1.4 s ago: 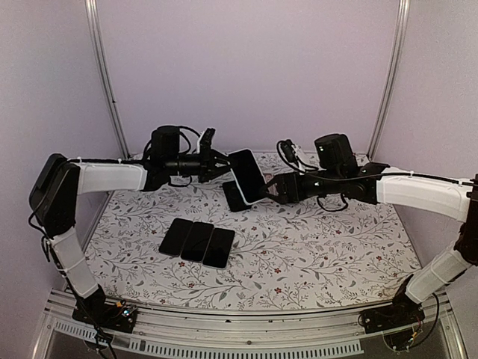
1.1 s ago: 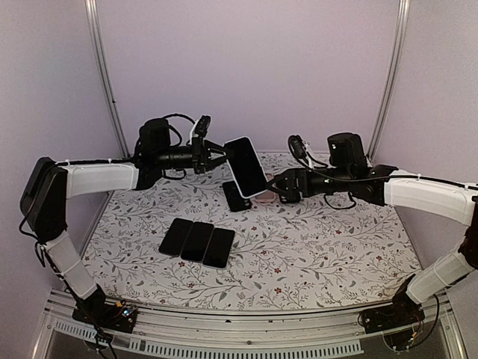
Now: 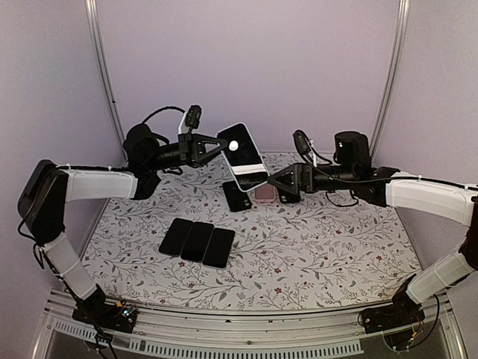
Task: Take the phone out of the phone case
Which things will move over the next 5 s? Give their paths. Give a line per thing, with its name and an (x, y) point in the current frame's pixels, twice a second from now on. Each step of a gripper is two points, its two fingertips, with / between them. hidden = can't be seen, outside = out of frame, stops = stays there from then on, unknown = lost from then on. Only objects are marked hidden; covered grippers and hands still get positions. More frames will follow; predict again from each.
black smartphone: (243, 158) (245, 158) (247, 158) (248, 158) (247, 157) (245, 155) (245, 154) (246, 156) (251, 161) (257, 167) (259, 173)
light blue phone case: (243, 158) (245, 158) (247, 158) (248, 158) (247, 157) (245, 155) (245, 154) (246, 157) (251, 161) (257, 167) (259, 173)
robot's left gripper: (228, 145)/(227, 144) (229, 145)/(228, 144) (229, 142)/(227, 141) (230, 144)/(229, 143) (230, 142)/(229, 142) (229, 141)/(228, 140) (229, 141)/(228, 140) (231, 143)/(230, 142) (238, 145)/(237, 144) (246, 153)/(245, 152) (250, 159)/(250, 158)
robot's right gripper: (270, 180)/(282, 180) (273, 181)/(281, 181) (279, 187)/(289, 191) (281, 181)/(288, 181) (277, 183)/(282, 178) (271, 183)/(279, 181) (270, 184)/(278, 184) (271, 183)/(279, 187) (268, 188)/(273, 192) (261, 183)/(263, 189) (259, 185)/(261, 187)

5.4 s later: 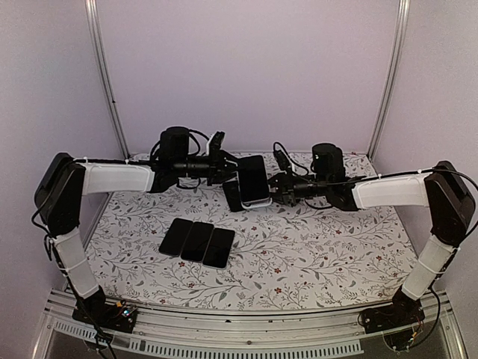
black smartphone: (253, 179) (253, 172) (250, 163) (247, 160) (248, 157) (248, 159) (247, 165) (247, 170) (246, 173) (228, 171) (198, 181)
light blue phone case: (254, 182) (254, 177) (250, 167) (249, 164) (249, 161) (248, 160) (247, 160) (251, 164) (260, 167) (300, 167) (314, 174)
robot's left gripper: (245, 171)/(247, 166) (238, 182)/(243, 173) (231, 189)/(236, 177) (234, 183)/(237, 170) (237, 181)/(239, 167) (241, 181)/(241, 169) (241, 184)/(243, 172) (242, 178)/(242, 177) (238, 185)/(239, 184) (219, 183)/(220, 182) (189, 192)/(190, 191)
robot's right gripper: (255, 190)/(256, 191) (255, 182)/(256, 184) (252, 173)/(252, 175) (249, 170)/(250, 172) (248, 168)/(249, 169) (246, 169)/(246, 170) (245, 170)/(246, 171) (247, 173)/(248, 175) (260, 176)/(261, 177) (305, 174)/(306, 175) (315, 180)/(317, 181)

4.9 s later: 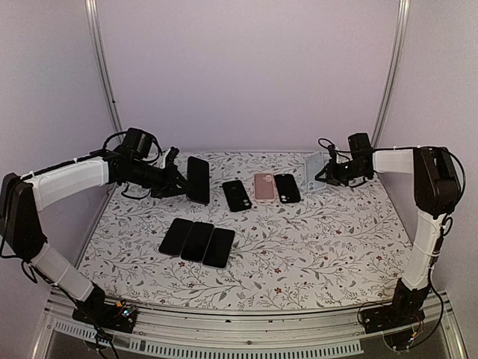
black smartphone: (198, 180) (197, 187) (219, 205) (241, 223) (248, 238) (251, 245) (252, 250) stops
light blue phone case: (314, 172) (311, 185) stops
robot's left gripper: (191, 190)/(193, 189) (190, 196)/(191, 196) (211, 213)/(212, 213) (232, 231)/(233, 231) (241, 247)/(242, 246) (242, 253)/(244, 253) (240, 253)/(245, 251) (238, 235)/(248, 233) (211, 187)/(235, 183) (176, 155)/(201, 150) (148, 156)/(175, 152)
robot's right gripper: (316, 178)/(318, 179) (309, 187)/(315, 189) (310, 185)/(325, 189) (317, 181)/(338, 185) (311, 166)/(332, 171) (307, 159)/(328, 164) (304, 160)/(324, 166) (302, 168)/(322, 172) (313, 155)/(335, 160) (337, 145)/(362, 152) (351, 161)/(377, 165)

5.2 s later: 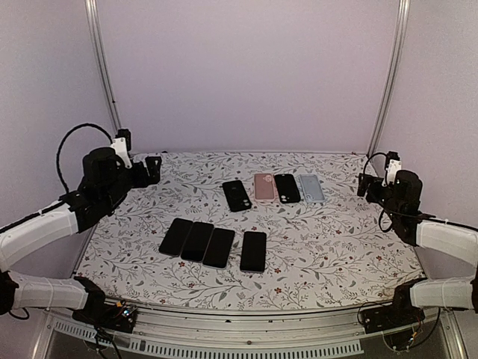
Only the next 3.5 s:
robot's left gripper: (133, 162)/(160, 159) (114, 174)/(142, 172) (108, 187)/(135, 184) (106, 193)/(133, 191) (103, 192)/(130, 190) (108, 182)/(135, 183) stops
robot's right gripper: (360, 174)/(386, 179) (368, 184)/(392, 190) (365, 185)/(390, 188) stops

